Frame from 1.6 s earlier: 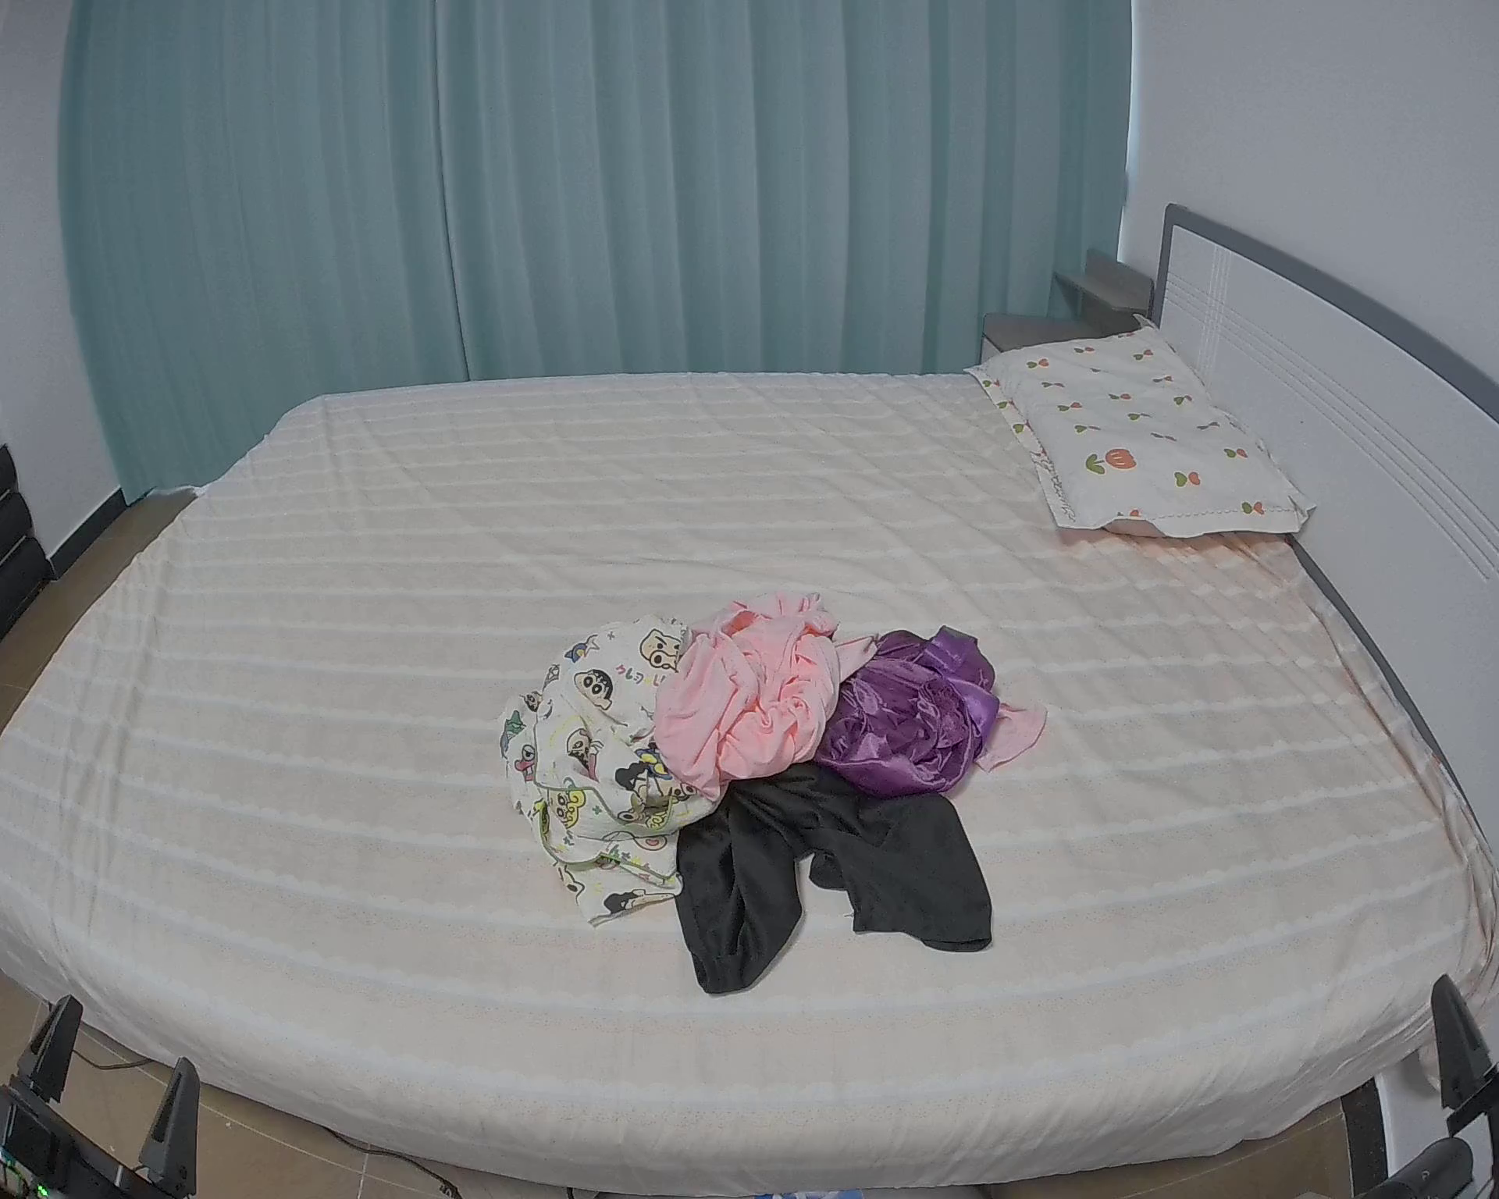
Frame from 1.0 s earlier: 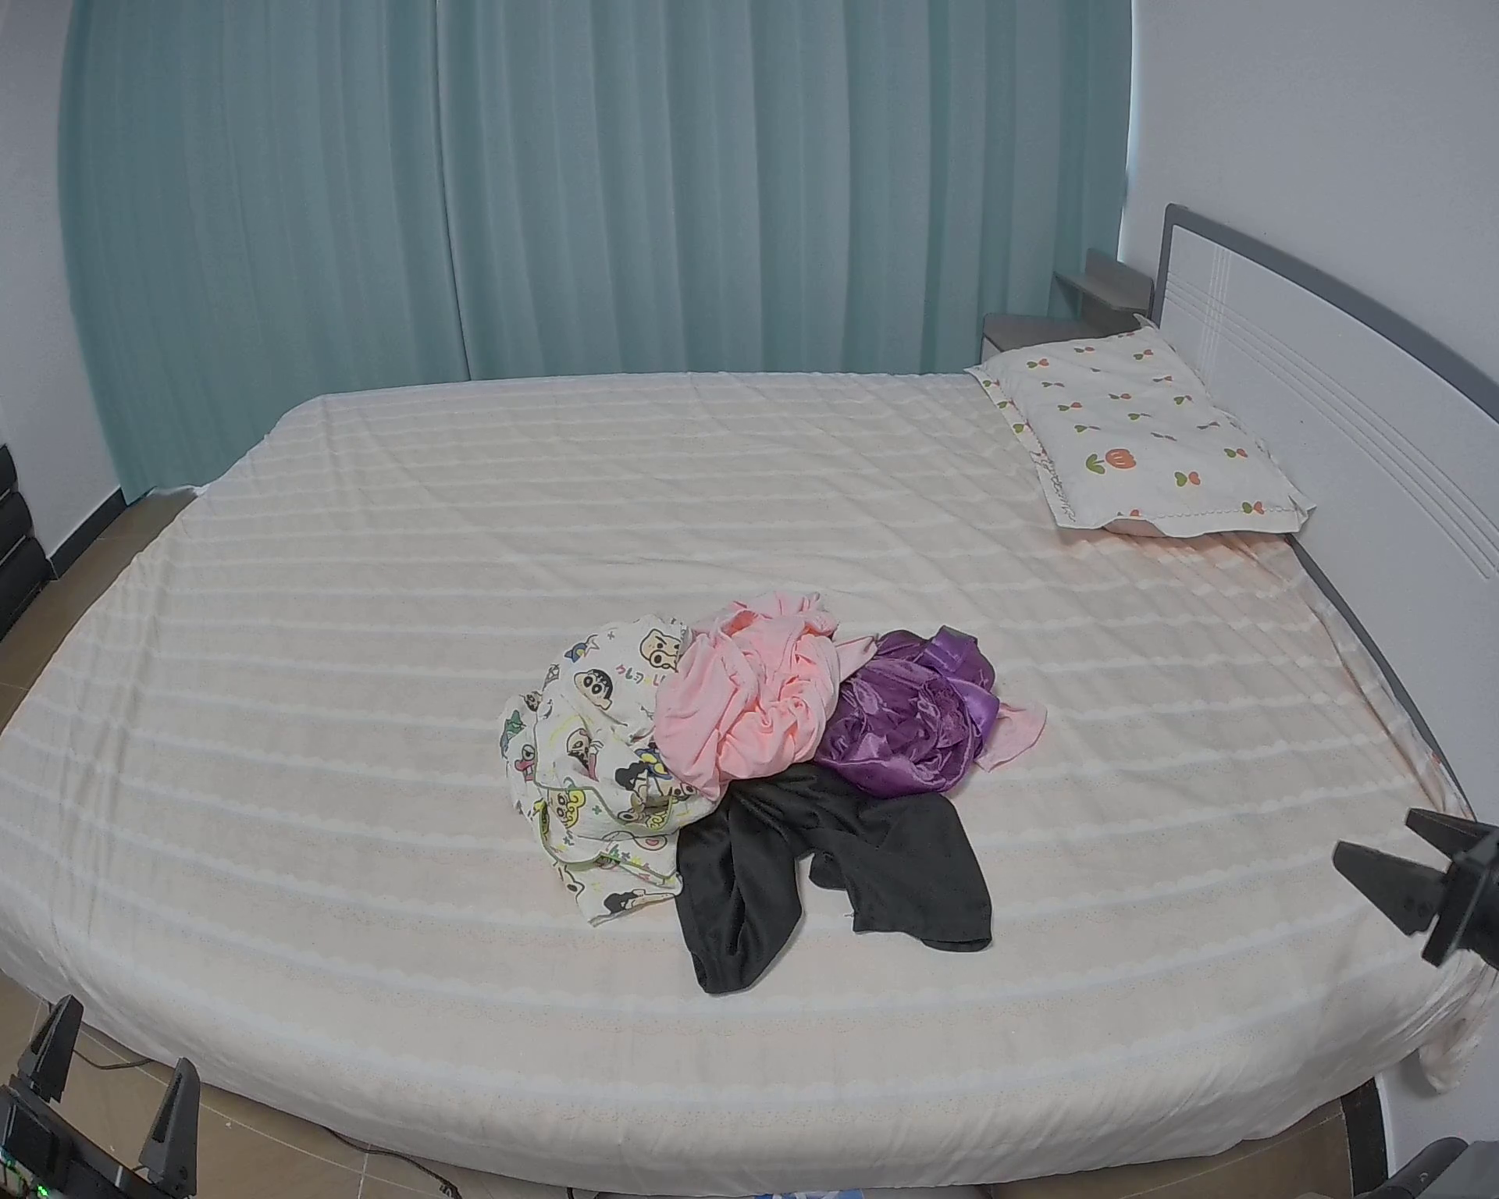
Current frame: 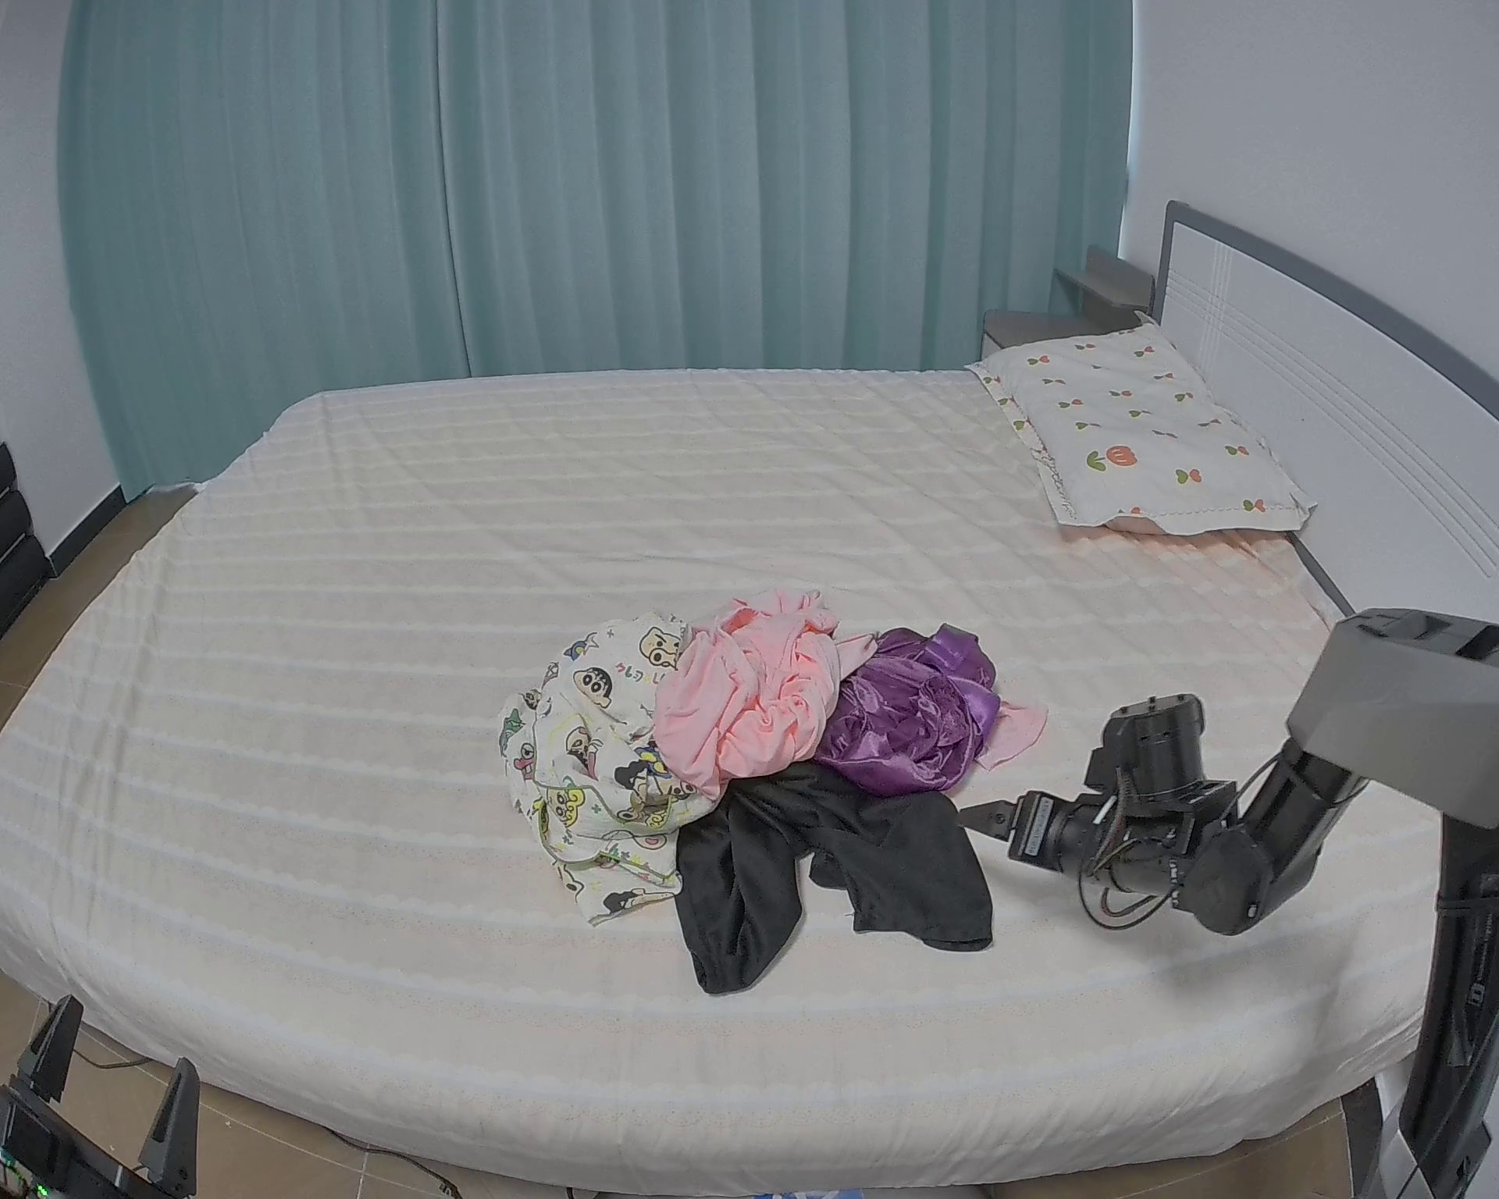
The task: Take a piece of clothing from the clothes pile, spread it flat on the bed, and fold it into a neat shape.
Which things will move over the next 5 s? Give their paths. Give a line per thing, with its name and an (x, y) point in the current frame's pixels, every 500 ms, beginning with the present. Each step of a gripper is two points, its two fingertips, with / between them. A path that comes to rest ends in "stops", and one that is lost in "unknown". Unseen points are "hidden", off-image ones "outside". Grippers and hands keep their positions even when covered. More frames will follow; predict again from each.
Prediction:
black T-shirt: (820, 848) (819, 848) (818, 848) (826, 851) (870, 866) stops
robot's left gripper: (77, 1001)/(186, 1063) (77, 1001)/(186, 1063) (77, 1001)/(187, 1063) (78, 1001)/(187, 1064) (28, 954)/(129, 1019) (109, 871)/(206, 933) (381, 926)/(494, 947) (610, 938)/(727, 912) (670, 963)/(779, 940) (682, 937)/(775, 920) (710, 918)/(717, 915)
robot's right gripper: (956, 812)/(1039, 841) (893, 838)/(976, 861) (897, 860)/(923, 867) (953, 873)/(957, 875) (1072, 918)/(1074, 921) stops

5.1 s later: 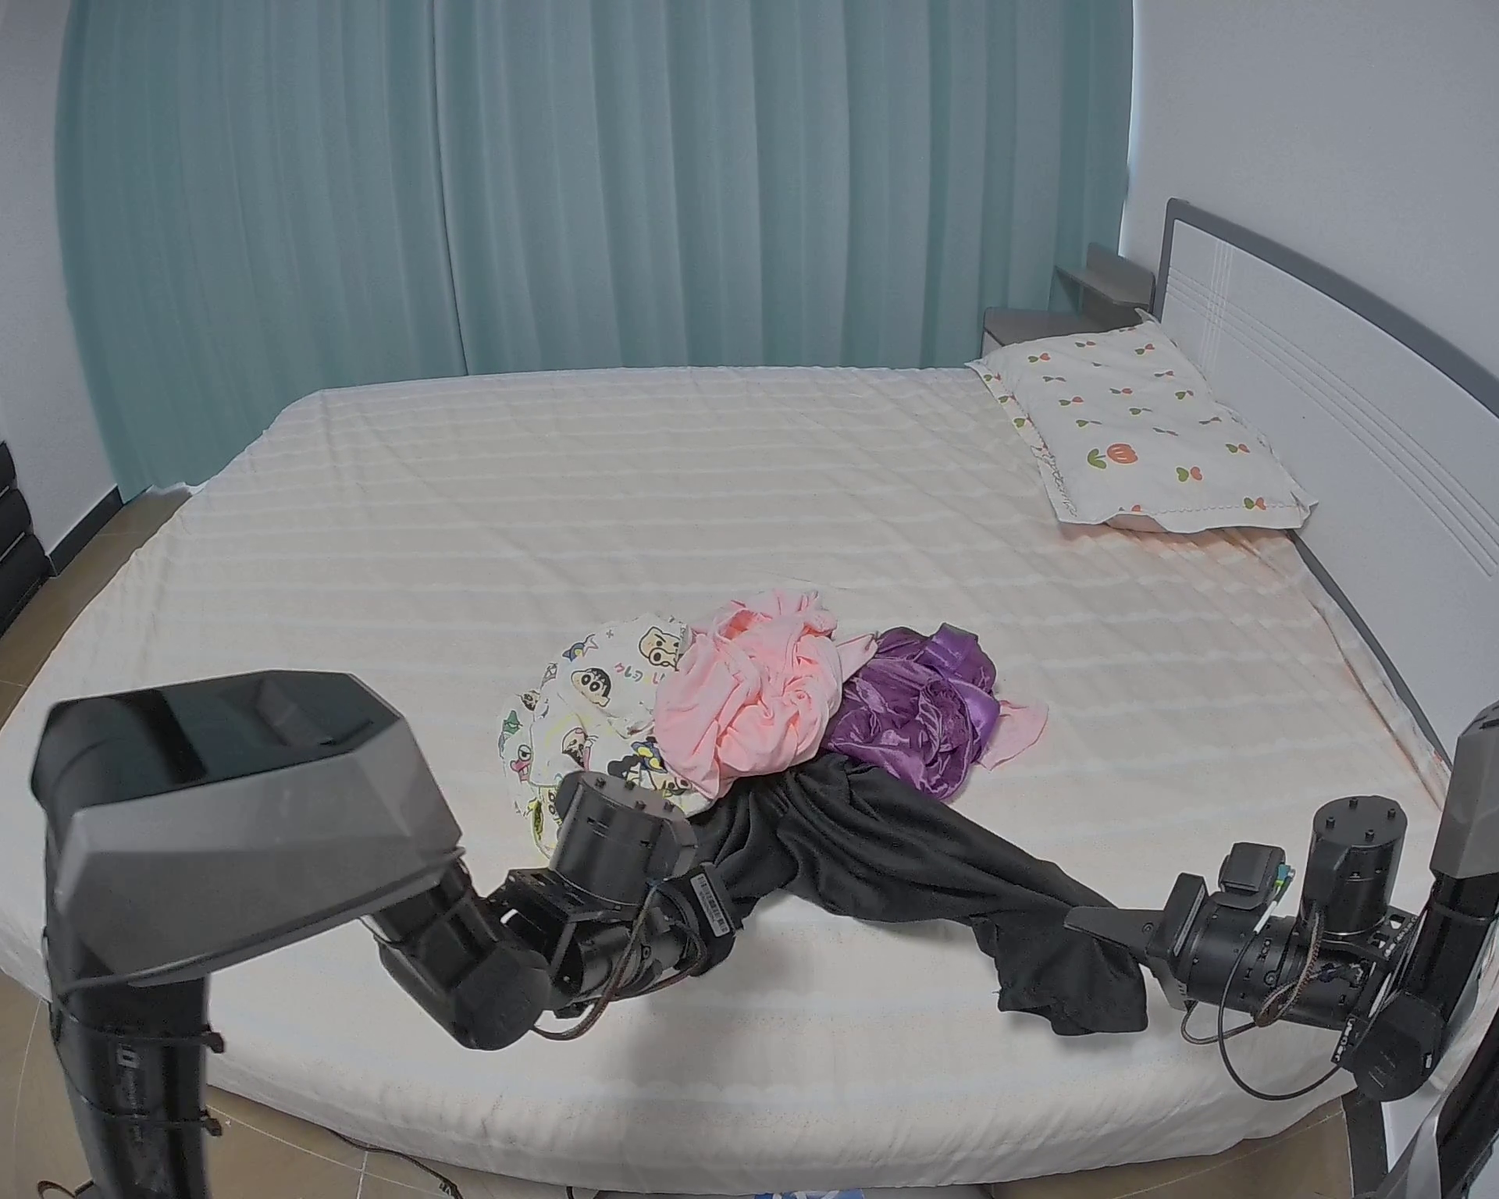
black T-shirt: (871, 862) (862, 872) (852, 881) (845, 886) (840, 887) (836, 883) (834, 879) (834, 885) (840, 889) (837, 875) (825, 863)
robot's left gripper: (707, 899)/(715, 896) (590, 786)/(596, 780) (568, 757)/(574, 750) (635, 831)/(642, 824) (626, 867)/(632, 861) (622, 865)/(628, 859) (612, 866)/(618, 860) (596, 876)/(602, 870) (594, 881)/(600, 875) (593, 876)/(598, 870) (565, 839)/(570, 833)
robot's right gripper: (1075, 907)/(1078, 910) (1126, 814)/(1127, 817) (1121, 754)/(1120, 756) (1033, 865)/(1034, 866) (1037, 835)/(1038, 837) (1030, 837)/(1032, 839) (1041, 808)/(1043, 810) (1049, 795)/(1051, 797) (1054, 789)/(1056, 792) (1053, 790)/(1055, 792) (1042, 756)/(1044, 759)

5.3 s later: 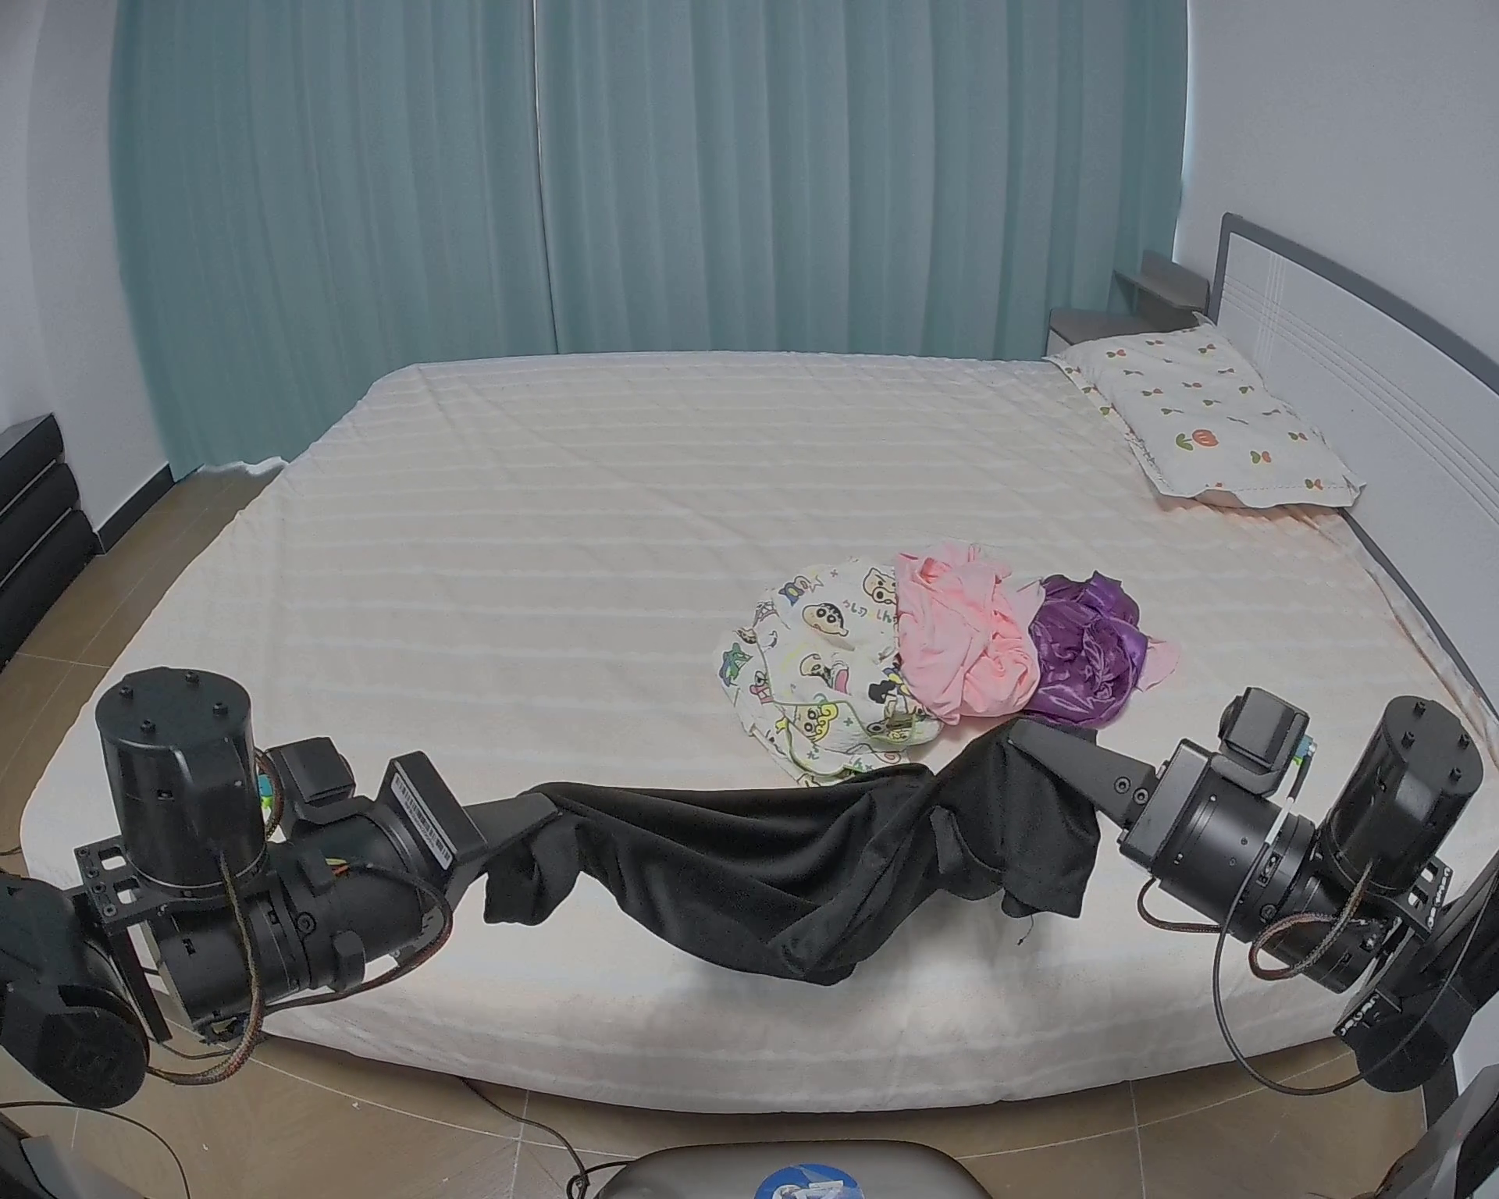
black T-shirt: (813, 862) (792, 864) (788, 843) (791, 843) (809, 877) (824, 861) (870, 742) (892, 676) (867, 722) (853, 794) (842, 872)
robot's left gripper: (543, 811)/(548, 803) (474, 719)/(478, 710) (424, 663)/(426, 654) (420, 665)/(422, 656) (474, 747)/(478, 738) (478, 755)/(482, 745) (444, 620)/(447, 608) (491, 541)/(494, 530) (550, 561)/(554, 552) (592, 613)/(596, 604) (547, 690)/(592, 594)
robot's right gripper: (1023, 722)/(1025, 725) (966, 649)/(969, 651) (976, 615)/(980, 617) (980, 631)/(983, 634) (1036, 661)/(1038, 663) (1135, 701)/(1135, 703) (1303, 365)/(1300, 372) (1249, 208)/(1250, 215) (1148, 323)/(1150, 329) (1082, 474)/(1085, 479) (1013, 591)/(1072, 649)

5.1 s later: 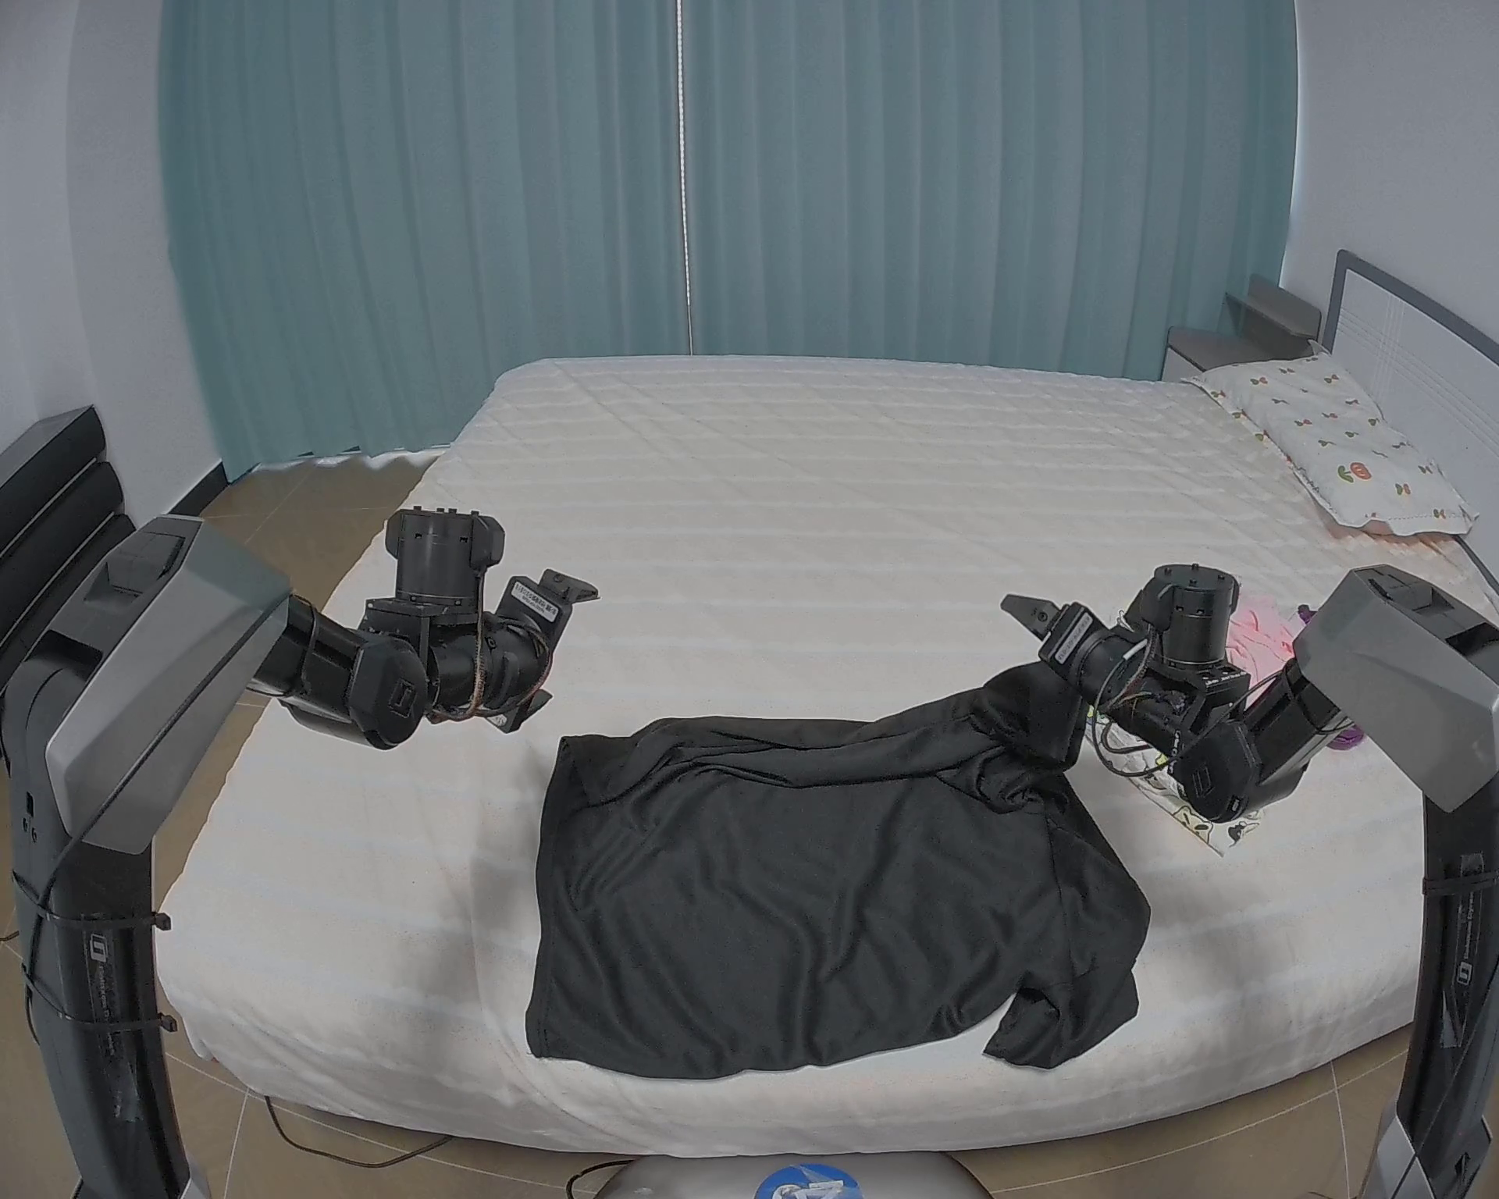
robot's left gripper: (540, 697)/(585, 602) (517, 791)/(570, 696) (497, 891)/(540, 792) (511, 893)/(543, 785) (512, 912)/(541, 804) (501, 934)/(530, 830) (482, 977)/(549, 907) (513, 1023)/(607, 978) (544, 1041)/(612, 1015) (515, 1007)/(520, 1004) (473, 970)/(478, 966)
robot's right gripper: (1015, 607)/(1076, 662) (1061, 483)/(1109, 554) (1022, 585)/(1082, 640) (1080, 450)/(1117, 528) (1070, 565)/(1110, 636) (1075, 726)/(1131, 790) (1113, 798)/(1171, 860) (1119, 831)/(1172, 892) (1118, 839)/(1171, 900) (1100, 905)/(1160, 954) (1083, 910)/(1136, 946)

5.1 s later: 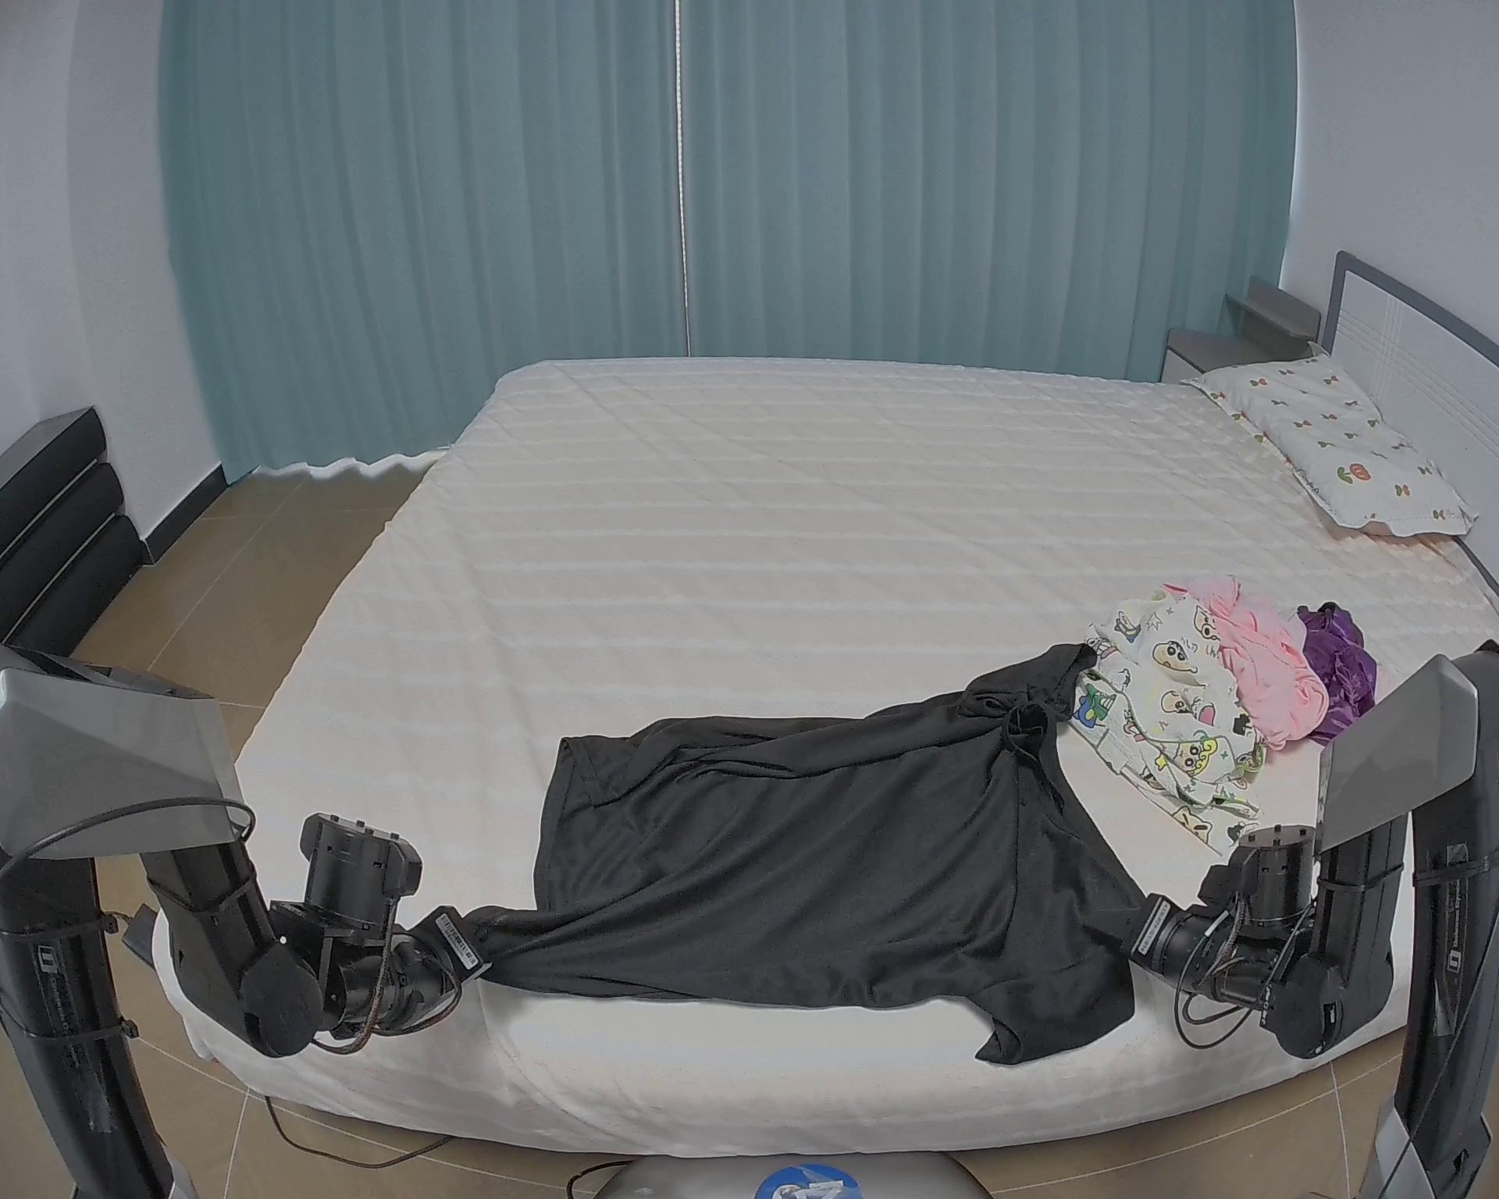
black T-shirt: (843, 859) (834, 834) (832, 829) (830, 825) (829, 822) (829, 822) (837, 839) (847, 868) (843, 893) (845, 899) (845, 906)
robot's left gripper: (471, 961)/(475, 958) (460, 921)/(464, 916) (442, 895)/(445, 891) (428, 891)/(431, 886) (428, 894)/(431, 889) (428, 894)/(431, 889) (433, 908)/(437, 904) (454, 998)/(459, 995) (460, 1047)/(466, 1045) (419, 1054)/(516, 1023) (425, 1005)/(502, 947)
robot's right gripper: (1100, 904)/(1119, 918) (1101, 781)/(1104, 784) (1068, 734)/(1122, 782) (1094, 783)/(1147, 828) (1055, 857)/(1113, 884) (1036, 892)/(1059, 899) (1105, 913)/(1109, 915) (1179, 969)/(1182, 970) (1190, 1026)/(1193, 1026) (1157, 976)/(1225, 991) (1150, 838)/(1211, 871)

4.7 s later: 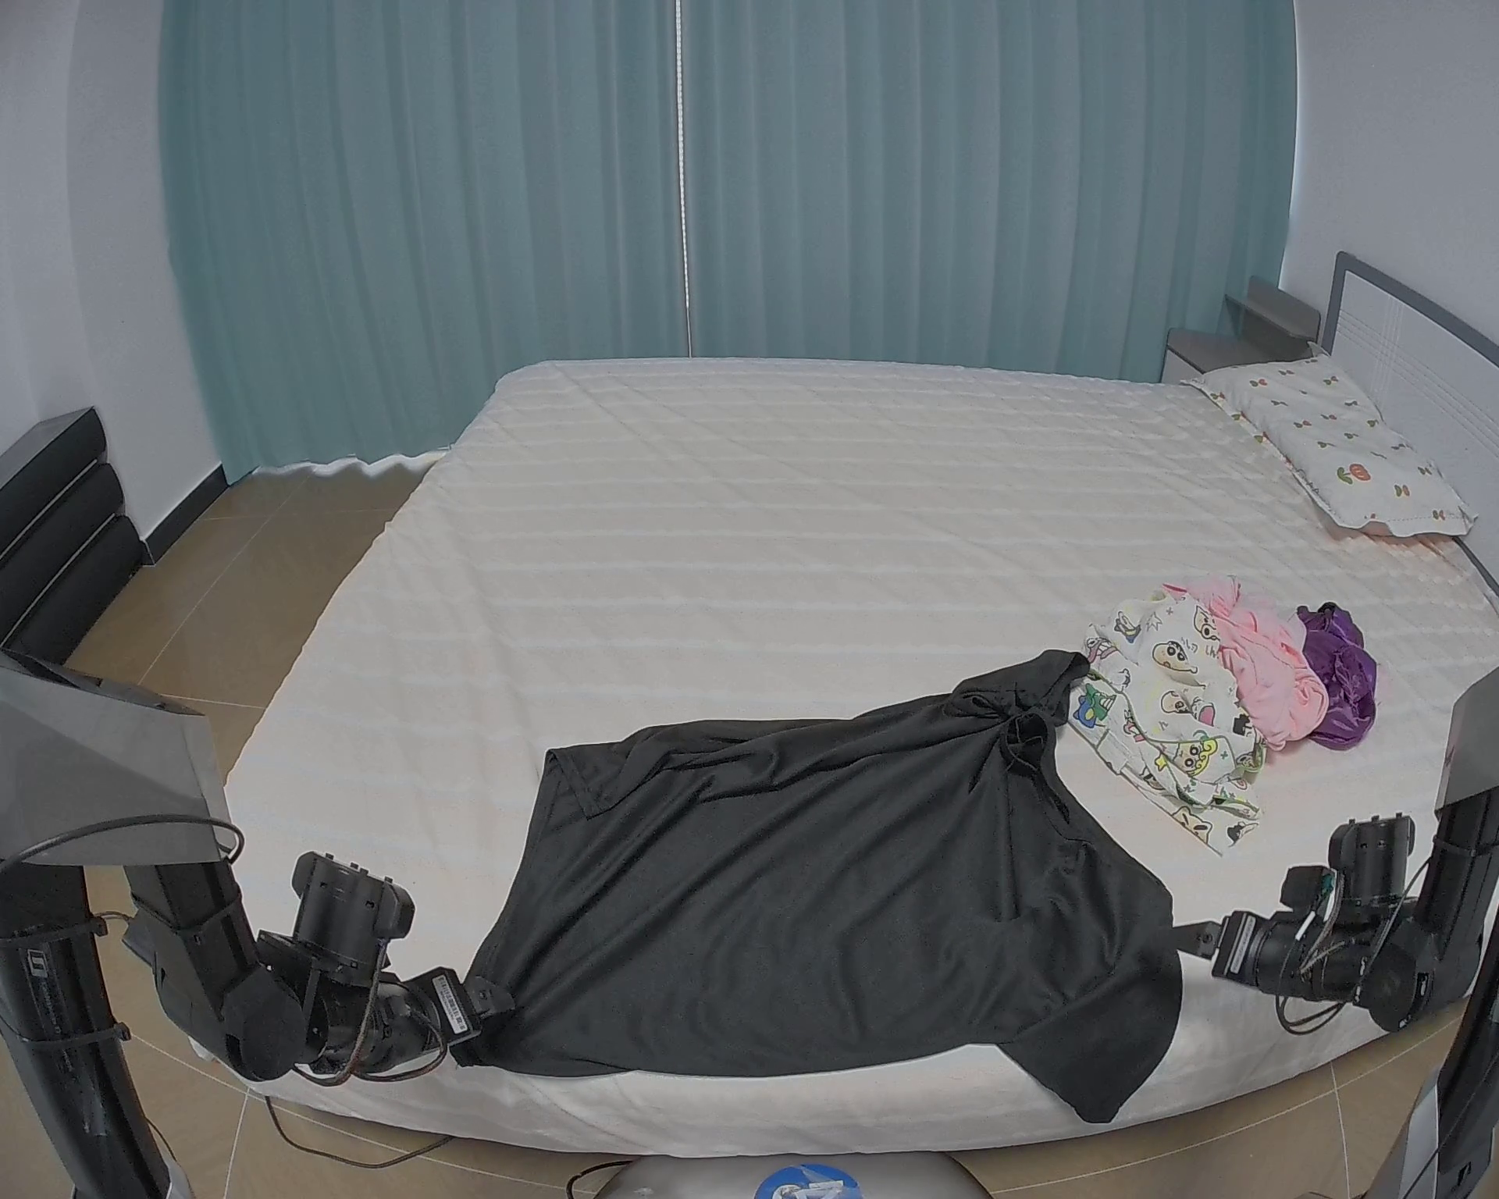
black T-shirt: (846, 902) (844, 908) (843, 929) (843, 946) stops
robot's left gripper: (419, 1037)/(510, 998) (422, 989)/(494, 925) stops
robot's right gripper: (1162, 916)/(1225, 942) (1127, 820)/(1190, 853) (1050, 774)/(1121, 806) (1044, 765)/(1073, 778) (1099, 754)/(1103, 757) (1092, 732)/(1143, 776) (1106, 764)/(1161, 814) (1074, 801)/(1132, 846) (1112, 823)/(1115, 826) (1143, 795)/(1155, 806) (1100, 799)/(1153, 847)

